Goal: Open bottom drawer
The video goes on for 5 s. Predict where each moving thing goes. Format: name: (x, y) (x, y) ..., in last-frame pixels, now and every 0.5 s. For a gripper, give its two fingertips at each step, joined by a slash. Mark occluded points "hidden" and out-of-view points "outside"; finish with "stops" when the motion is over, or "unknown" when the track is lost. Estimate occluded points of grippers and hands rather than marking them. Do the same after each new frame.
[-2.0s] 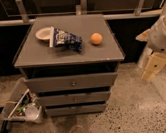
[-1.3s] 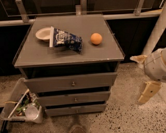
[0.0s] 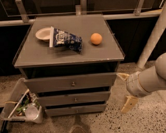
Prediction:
robot gripper with yellow fingers: (117, 74)/(122, 113) (113, 80)/(118, 117) (111, 84)/(116, 119) (110, 87)/(115, 120) (107, 88)/(111, 120) (105, 90)/(107, 119) (105, 91)/(105, 118) (104, 92)/(104, 119) (103, 96)/(103, 122) (101, 100)/(100, 125) (99, 103)/(98, 128)

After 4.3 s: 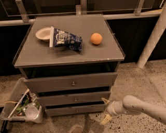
robot gripper with yellow fingers: (101, 98)/(101, 124) (100, 102)/(99, 127) (98, 105)/(97, 129) (97, 105)/(97, 128) (96, 104)/(95, 127) (96, 103)/(94, 124) (96, 102)/(93, 122) (96, 102)/(92, 119) (96, 103)/(92, 119) (96, 103)/(92, 116) (96, 103)/(92, 114)

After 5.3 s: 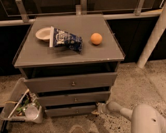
gray wooden drawer: (76, 109) (76, 110) (76, 111) (76, 111) (76, 111) (76, 111) (76, 111) (76, 112) stops
robot gripper with yellow fingers: (96, 103)/(92, 112) (95, 104)/(92, 112) (94, 104)/(92, 111) (93, 105)/(92, 111) (93, 105)/(92, 111) (95, 104)/(91, 112) (95, 104)/(92, 112) (95, 106)/(92, 114) (94, 108)/(93, 115) stops

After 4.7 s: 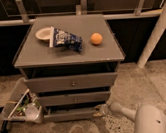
gray wooden drawer: (76, 113) (76, 112) (76, 113) (76, 114) (76, 114) (76, 115) (76, 115) (76, 115) (76, 117) (76, 118) (76, 119)
robot gripper with yellow fingers: (94, 108)/(93, 115) (95, 106)/(93, 114) (96, 105)/(94, 116) (97, 107)/(95, 119) (97, 109)/(95, 119) (96, 111)/(95, 119) (96, 111)/(95, 119) (96, 110)/(95, 121) (96, 112)/(95, 123) (96, 115)/(95, 125) (96, 117)/(95, 127)

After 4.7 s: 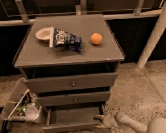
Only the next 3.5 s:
robot gripper with yellow fingers: (96, 116)/(95, 126) (96, 118)/(96, 127) (96, 119)/(96, 128) (96, 119)/(96, 128) (97, 120)/(96, 129) (97, 122)/(97, 130) stops

